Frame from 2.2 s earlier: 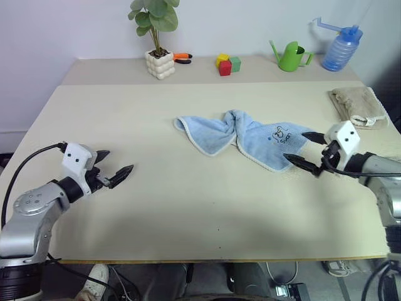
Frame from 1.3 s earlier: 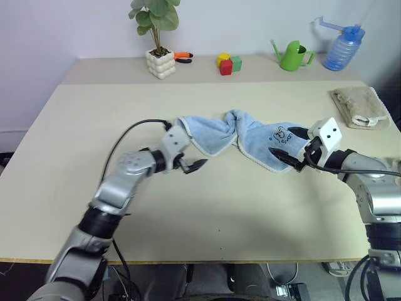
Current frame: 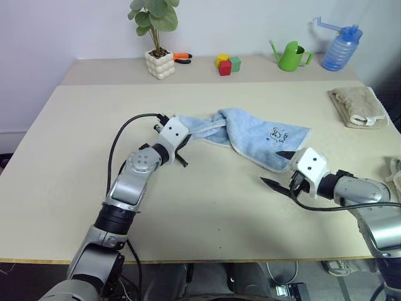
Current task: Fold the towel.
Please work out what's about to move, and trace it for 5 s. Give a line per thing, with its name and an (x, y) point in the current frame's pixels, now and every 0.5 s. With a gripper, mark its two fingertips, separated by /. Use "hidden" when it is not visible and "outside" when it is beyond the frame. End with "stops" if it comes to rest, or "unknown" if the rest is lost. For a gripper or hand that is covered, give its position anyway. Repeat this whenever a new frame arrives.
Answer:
light blue towel: (244, 137) (242, 138) (238, 127) (228, 97) (218, 67) (200, 116) (194, 154) (193, 158) stops
left gripper: (189, 133)/(191, 135) (186, 136)/(188, 138) (175, 121)/(177, 123) (148, 82)/(150, 84) (121, 43)/(123, 45) (108, 116)/(110, 118) (104, 163)/(106, 165) (112, 158)/(115, 160) (115, 151)/(126, 160) (129, 146)/(143, 157) (147, 141)/(161, 153)
right gripper: (276, 152)/(260, 177) (283, 147)/(272, 173) (296, 121)/(288, 145) (312, 72)/(307, 88) (329, 24)/(326, 30) (298, 103)/(297, 107) (289, 142)/(288, 147) (275, 139)/(274, 144) (274, 131)/(265, 147) (277, 142)/(264, 157) (281, 158)/(264, 167)

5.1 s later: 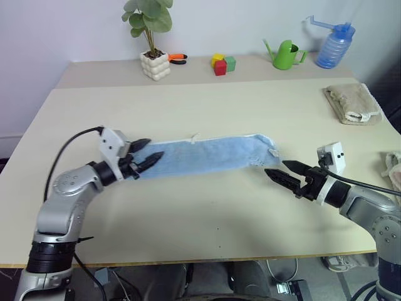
light blue towel: (192, 157) (192, 157) (203, 156) (208, 157) (205, 159) (204, 160) (204, 160) (204, 160) (204, 160) (202, 158) (196, 157)
left gripper: (151, 140)/(164, 152) (188, 156)/(199, 173) (187, 159)/(198, 175) (185, 158)/(196, 173) (183, 158)/(194, 172) (177, 161)/(189, 173) (164, 174)/(177, 182) (160, 180)/(168, 179) (161, 181)/(165, 176) (154, 167)/(156, 162) (137, 161)/(138, 157)
right gripper: (282, 161)/(264, 169) (268, 161)/(259, 158) (279, 153)/(277, 148) (264, 157)/(262, 156) (237, 157)/(229, 166) (239, 145)/(233, 153) (233, 152)/(231, 154) (239, 138)/(227, 156) (241, 133)/(226, 156) (239, 134)/(225, 158) (239, 139)/(225, 163)

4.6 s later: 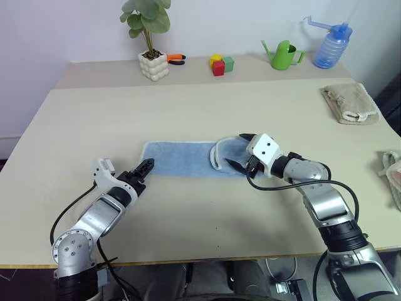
light blue towel: (201, 158) (194, 157) (196, 158) (198, 159) (198, 160) (196, 161) (195, 164) (194, 163) (210, 159) (294, 147) (328, 151)
left gripper: (152, 163)/(154, 159) (133, 161)/(134, 157) (169, 164)/(170, 164) (204, 167)/(207, 171) (210, 162)/(215, 172) (194, 158)/(197, 163) (181, 157)/(182, 159) (163, 153)/(164, 155) (155, 150)/(157, 152) (172, 147)/(173, 149) (182, 147)/(184, 150)
right gripper: (239, 135)/(224, 159) (239, 140)/(225, 164) (242, 140)/(228, 164) (244, 141)/(231, 164) (239, 145)/(228, 164) (220, 154)/(215, 163) (211, 165)/(207, 168) (217, 164)/(207, 166) (225, 164)/(220, 160) (307, 151)/(304, 146) (351, 154)/(347, 146)

